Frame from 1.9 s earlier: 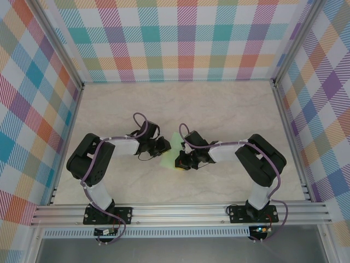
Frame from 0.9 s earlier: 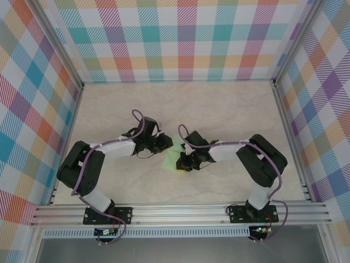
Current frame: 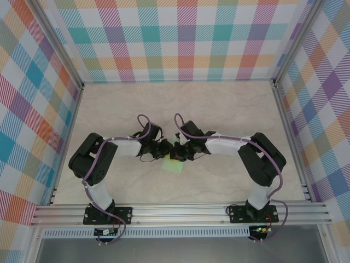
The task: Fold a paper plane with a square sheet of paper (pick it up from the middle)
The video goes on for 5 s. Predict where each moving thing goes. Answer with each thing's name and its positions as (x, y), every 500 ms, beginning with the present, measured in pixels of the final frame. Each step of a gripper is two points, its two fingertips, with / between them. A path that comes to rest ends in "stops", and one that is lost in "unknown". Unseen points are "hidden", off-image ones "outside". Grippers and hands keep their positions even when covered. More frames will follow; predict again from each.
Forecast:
robot's right gripper: (170, 159)/(171, 160) (172, 162)/(172, 162) (174, 161)/(174, 161) (174, 162)/(174, 162) (177, 167)/(177, 167) (180, 171)/(181, 172) (178, 168)/(178, 168) (179, 172)/(181, 172) (181, 159)/(187, 161) (181, 158)/(185, 161) (177, 154)/(181, 157)

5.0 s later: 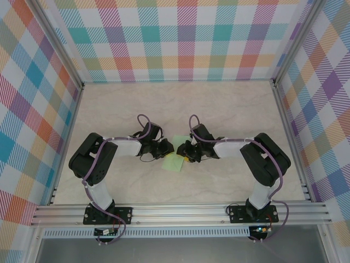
light green paper sheet: (177, 153) (178, 155) (205, 141) (200, 153) (190, 159) (188, 159) (188, 159) (187, 159) stops
robot's left gripper: (172, 152)/(174, 152) (169, 148)/(172, 146) (146, 146)/(152, 143) (135, 152)/(142, 148) (140, 155)/(148, 150) (170, 155)/(175, 153) (174, 164)/(183, 164) (180, 166)/(193, 173) (184, 168)/(195, 179) (187, 169)/(192, 175) (189, 171)/(190, 171)
robot's right gripper: (177, 154)/(181, 157) (181, 158)/(181, 158) (204, 142)/(204, 142) (200, 154)/(202, 153) (175, 157)/(185, 156) (199, 159)/(207, 163) (193, 158)/(199, 162) stops

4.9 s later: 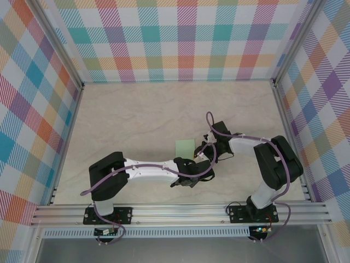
robot's left gripper: (190, 170)/(190, 171) (187, 172)/(187, 172) (187, 172)/(187, 172) (185, 167)/(185, 167) (182, 167)/(182, 167) (179, 166)/(179, 167) stops
robot's right gripper: (194, 158)/(196, 159) (197, 154)/(198, 154) (190, 150)/(190, 150) (190, 153)/(191, 154) stops

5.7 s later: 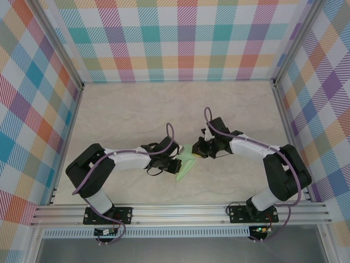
robot's right gripper: (192, 153)/(192, 153) (185, 164)/(185, 164) (188, 167)/(189, 167) (188, 164)/(189, 164) (187, 164)/(188, 165) (190, 161)/(191, 162) (192, 164)/(193, 165) (185, 170)/(185, 170) (186, 171)/(187, 171) (183, 172)/(183, 173) (183, 174)/(184, 174)

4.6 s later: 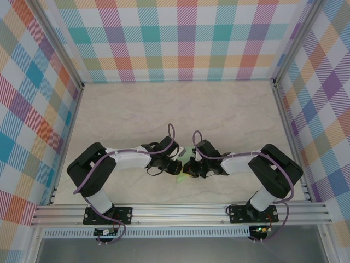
robot's left gripper: (179, 170)/(180, 171) (176, 169)/(181, 170) (177, 172)/(180, 173) (181, 175)/(183, 175) (182, 176)/(182, 176) (181, 176)/(181, 176) (180, 180)/(180, 180) (181, 183)/(182, 183) (181, 183)/(181, 183) (180, 183)/(180, 183) (180, 167)/(180, 167)

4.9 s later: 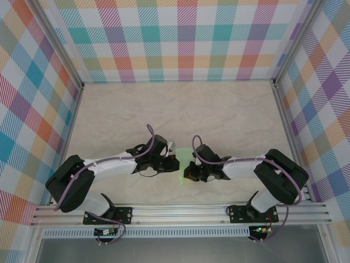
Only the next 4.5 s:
robot's right gripper: (184, 177)/(184, 177) (184, 177)/(184, 177) (184, 176)/(184, 177) (182, 180)/(183, 180) (181, 178)/(182, 178) (181, 182)/(181, 182) (178, 184)/(178, 184) (177, 184)/(178, 184) (179, 183)/(180, 184) (181, 179)/(182, 179)

